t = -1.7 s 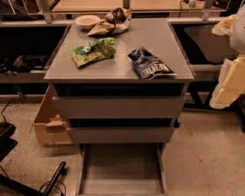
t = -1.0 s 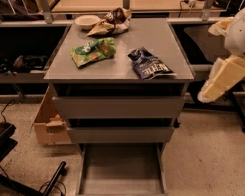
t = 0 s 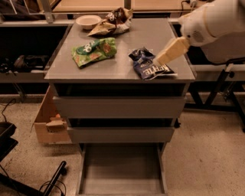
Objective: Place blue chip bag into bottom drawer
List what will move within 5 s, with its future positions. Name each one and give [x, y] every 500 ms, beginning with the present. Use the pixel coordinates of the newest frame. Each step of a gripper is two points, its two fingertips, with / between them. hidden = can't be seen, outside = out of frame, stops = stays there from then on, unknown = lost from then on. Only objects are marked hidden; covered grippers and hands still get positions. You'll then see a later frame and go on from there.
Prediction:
blue chip bag: [149, 64] [149, 64] [147, 64] [145, 64] [143, 62] [145, 60] [168, 81] [190, 108] [194, 118] [182, 131] [147, 158]
robot gripper: [156, 63]/[180, 21] [146, 70]/[168, 39] [141, 71]/[157, 51] [139, 69]/[146, 60] [137, 66]/[142, 60] [141, 64]/[145, 58] [165, 86]/[169, 77] [188, 112]/[191, 102] [191, 122]/[194, 112] [180, 134]/[183, 126] [146, 161]/[149, 154]

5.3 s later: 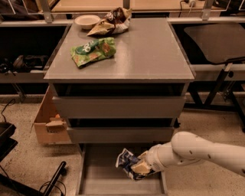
blue chip bag: [134, 165] [121, 170] [115, 176] [119, 172] [122, 168] [129, 164] [132, 163] [133, 166] [134, 169] [135, 171] [135, 171]
robot gripper: [132, 168]/[136, 161] [119, 173]/[122, 167] [113, 180]/[116, 174] [116, 175]/[120, 170] [120, 171]/[123, 166] [127, 166]/[130, 162] [131, 165]/[134, 161] [129, 166]/[137, 159] [127, 168]/[140, 158] [127, 171]/[143, 158] [131, 179]/[146, 160]

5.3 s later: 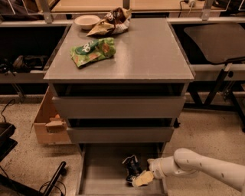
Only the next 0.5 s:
robot gripper: [134, 184]/[149, 161] [146, 193]/[157, 175]

